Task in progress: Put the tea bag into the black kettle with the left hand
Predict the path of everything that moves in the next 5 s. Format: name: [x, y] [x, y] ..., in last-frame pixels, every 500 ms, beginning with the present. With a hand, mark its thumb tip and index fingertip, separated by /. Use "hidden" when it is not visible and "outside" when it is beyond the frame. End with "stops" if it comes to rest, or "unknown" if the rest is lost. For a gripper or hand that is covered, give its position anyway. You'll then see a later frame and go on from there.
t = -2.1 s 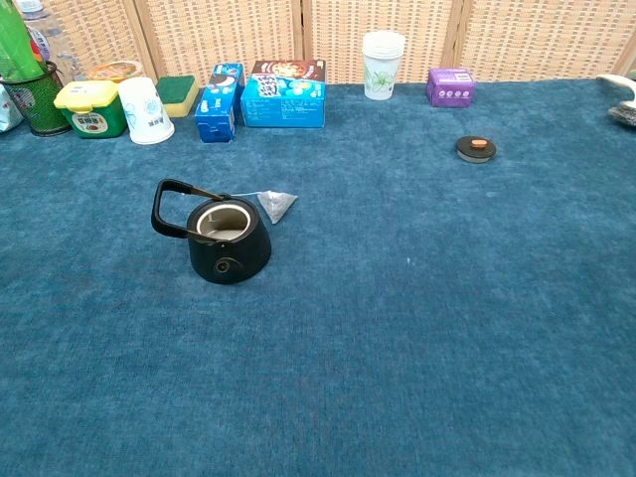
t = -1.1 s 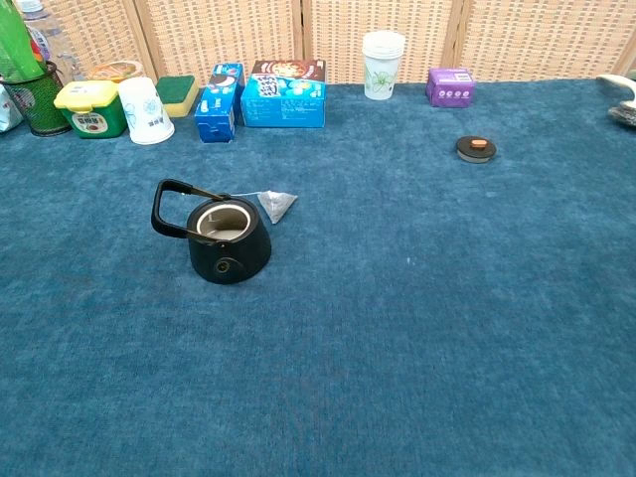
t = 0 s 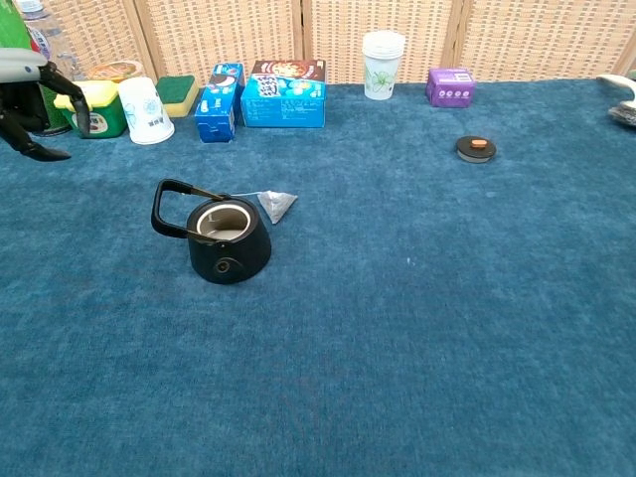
white pyramid tea bag: [276, 205] [276, 205] [276, 205] [276, 205] [276, 205] [276, 205] [276, 205] [275, 205] [271, 204] [244, 193] [207, 163]
five-fingered robot hand: [70, 157]/[85, 134] [124, 164]/[134, 149] [156, 182]/[164, 169] [178, 190]/[187, 180] [183, 192]/[190, 184] [185, 193]/[190, 187] [182, 196]/[186, 189] [175, 196]/[179, 189] [169, 172]/[174, 166] [181, 105]/[183, 99] [185, 51]/[187, 44]

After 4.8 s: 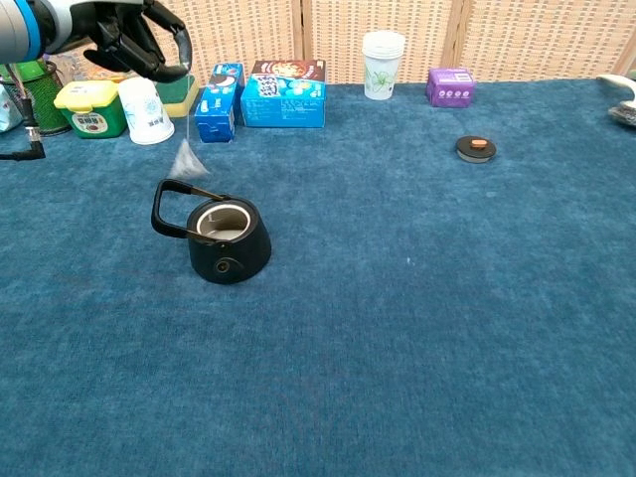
white pyramid tea bag: [187, 163] [238, 162] [225, 173] [210, 205] [225, 212] [221, 216] stops
five-fingered robot hand: [186, 72]/[188, 66] [183, 19]/[187, 13] [173, 57]/[176, 51] [177, 71]/[179, 64] [177, 92]/[179, 84] [180, 124]/[184, 118] [200, 139]/[209, 131] [241, 184]/[277, 168] [261, 191]/[319, 182] [240, 159]/[307, 177] [202, 163]/[261, 191]

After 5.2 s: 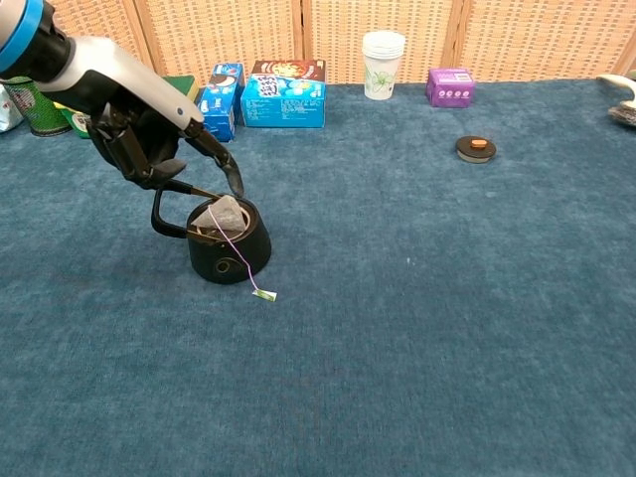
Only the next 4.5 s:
white pyramid tea bag: [221, 216] [221, 216] [225, 220] [229, 230] [225, 220] [224, 221] [225, 224] [225, 229] stops
five-fingered robot hand: [185, 165]/[240, 196] [165, 179]/[212, 204] [183, 185]/[226, 211] [185, 201]/[227, 228] [190, 172]/[240, 202] [193, 192]/[240, 222] [193, 196]/[236, 225] [194, 191]/[240, 217] [175, 145]/[232, 167] [91, 90]/[150, 72]

